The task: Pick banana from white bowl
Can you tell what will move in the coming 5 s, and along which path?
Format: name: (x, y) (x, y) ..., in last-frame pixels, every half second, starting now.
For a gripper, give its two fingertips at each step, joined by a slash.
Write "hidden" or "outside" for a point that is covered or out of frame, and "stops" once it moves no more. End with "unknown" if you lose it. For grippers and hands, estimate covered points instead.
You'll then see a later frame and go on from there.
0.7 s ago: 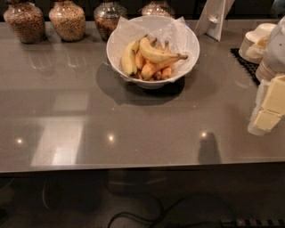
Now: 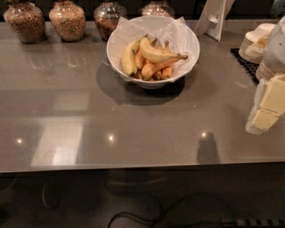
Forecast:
robot gripper with cream fingers: (258, 127)/(252, 130) (231, 114)/(226, 117) (195, 93)/(191, 94) (167, 72)/(164, 73) (158, 64)/(155, 65) (155, 59)/(152, 58) (147, 49)/(145, 45) (143, 50)/(143, 44) (140, 55)/(141, 47) (139, 60)/(143, 50) (141, 61)/(145, 51)

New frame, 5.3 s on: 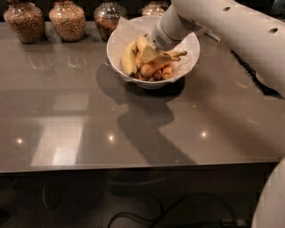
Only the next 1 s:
curved yellow banana: (156, 52) (155, 50) (153, 47)
robot gripper with cream fingers: (143, 61)/(147, 51) (144, 59)/(147, 50) (145, 55)/(147, 47)

